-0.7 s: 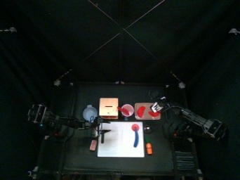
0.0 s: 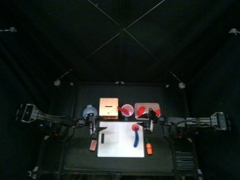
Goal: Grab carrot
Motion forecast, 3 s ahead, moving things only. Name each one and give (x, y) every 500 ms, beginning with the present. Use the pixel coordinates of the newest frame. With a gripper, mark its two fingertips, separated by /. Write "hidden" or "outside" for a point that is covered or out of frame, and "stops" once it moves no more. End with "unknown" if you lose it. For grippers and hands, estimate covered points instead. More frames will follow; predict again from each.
robot's right gripper: (137, 126)/(138, 119) (136, 127)/(137, 120) (136, 127)/(136, 120) (141, 139)/(143, 134) (148, 143)/(154, 140) (145, 146)/(152, 143) (144, 149)/(152, 146)

